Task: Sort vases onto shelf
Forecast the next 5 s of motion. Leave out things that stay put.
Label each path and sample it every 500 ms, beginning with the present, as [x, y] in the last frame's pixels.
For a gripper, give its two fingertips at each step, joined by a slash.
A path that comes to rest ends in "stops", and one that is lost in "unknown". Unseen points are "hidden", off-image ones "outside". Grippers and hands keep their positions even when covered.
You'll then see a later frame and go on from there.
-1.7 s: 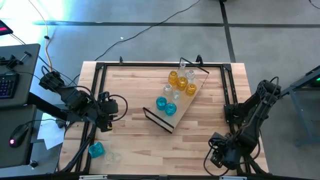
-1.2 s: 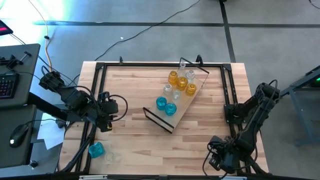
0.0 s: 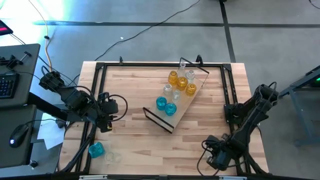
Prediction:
clear glass vase: [211, 156] [201, 136] [192, 117] [187, 104] [189, 99] [196, 93] [198, 88] [201, 83] [201, 81] [199, 82] [198, 82]
robot's left gripper: [117, 111]/[117, 116] [116, 112]/[117, 117] [117, 114]/[118, 119] [116, 117]/[116, 122] stops
robot's right gripper: [213, 153]/[214, 153] [209, 130]/[209, 130] [199, 110]/[199, 110] [191, 100]/[191, 100] [199, 99]/[199, 99] [207, 87]/[207, 87] [211, 80]/[212, 80] [210, 77]/[210, 77] [209, 82]/[209, 82] [206, 81]/[206, 81] [204, 79]/[204, 79]

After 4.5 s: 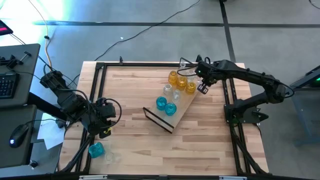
robot's right gripper: [206, 81]/[206, 81] [204, 79]/[204, 79] [204, 80]/[204, 79] [203, 80]/[204, 79] [201, 80]/[202, 79] [198, 79]/[199, 78] [196, 77]/[197, 76] [211, 76]/[211, 76] [211, 83]/[211, 83] [207, 81]/[207, 81] [205, 79]/[205, 79]

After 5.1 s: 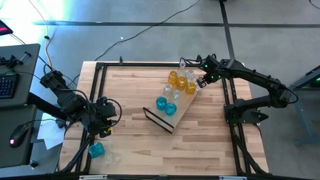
robot's left gripper: [116, 116]/[117, 121] [117, 116]/[117, 121] [117, 116]/[117, 121] [117, 116]/[118, 121] [117, 116]/[118, 121] [118, 116]/[119, 122] [114, 140]/[112, 146] [103, 147]/[102, 152] [96, 141]/[95, 146] [94, 140]/[93, 146] [94, 143]/[94, 148]
robot's right gripper: [205, 79]/[205, 79] [203, 79]/[203, 79] [206, 78]/[206, 78] [201, 82]/[201, 82] [181, 104]/[181, 104] [158, 121]/[158, 121] [158, 122]/[158, 122] [172, 116]/[172, 116] [176, 116]/[176, 116] stops

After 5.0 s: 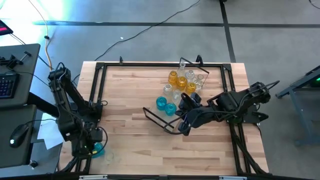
square teal glass vase: [97, 150] [99, 145] [110, 134] [123, 125] [139, 120] [158, 112] [174, 111] [181, 111] [182, 113] [182, 115] [179, 115]
robot's left gripper: [94, 143]/[94, 148] [97, 140]/[97, 142] [108, 128]/[108, 129] [119, 121]/[119, 122] [134, 116]/[134, 118] [152, 106]/[152, 108] [170, 107]/[170, 108] [180, 107]/[180, 108] [180, 106]/[180, 108] [182, 111]/[182, 112] [180, 110]/[179, 112]
robot's right gripper: [176, 113]/[176, 113] [176, 112]/[176, 112] [175, 113]/[175, 113] [184, 108]/[184, 108] [193, 104]/[193, 104] [197, 116]/[197, 116] [200, 123]/[200, 123] [200, 123]/[200, 123] [200, 122]/[200, 122] [199, 121]/[199, 121] [204, 128]/[204, 128]

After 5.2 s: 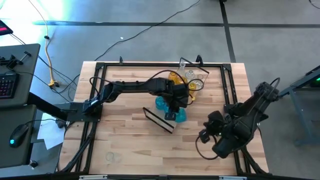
robot's right gripper: [205, 124]/[205, 124] [192, 129]/[192, 129] [191, 120]/[191, 120] [187, 118]/[187, 118] [185, 118]/[185, 118] [183, 120]/[183, 120] stops

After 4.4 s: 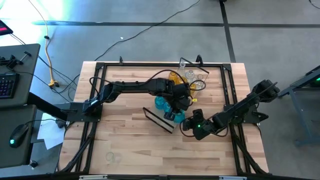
robot's left gripper: [183, 109]/[182, 112] [183, 111]/[181, 113] [183, 110]/[181, 112] [184, 108]/[181, 112] [186, 106]/[182, 111] [187, 105]/[183, 110] [186, 101]/[183, 107] [184, 93]/[182, 100] [169, 93]/[167, 100] [152, 96]/[150, 104] [146, 98]/[145, 106]
robot's right gripper: [182, 121]/[182, 121] [182, 121]/[182, 121] [181, 120]/[181, 120] [181, 120]/[181, 120] [181, 120]/[181, 120] [181, 120]/[181, 120] [181, 120]/[181, 120] [183, 122]/[183, 122] [184, 120]/[184, 120] [183, 116]/[183, 116] [183, 114]/[183, 114]

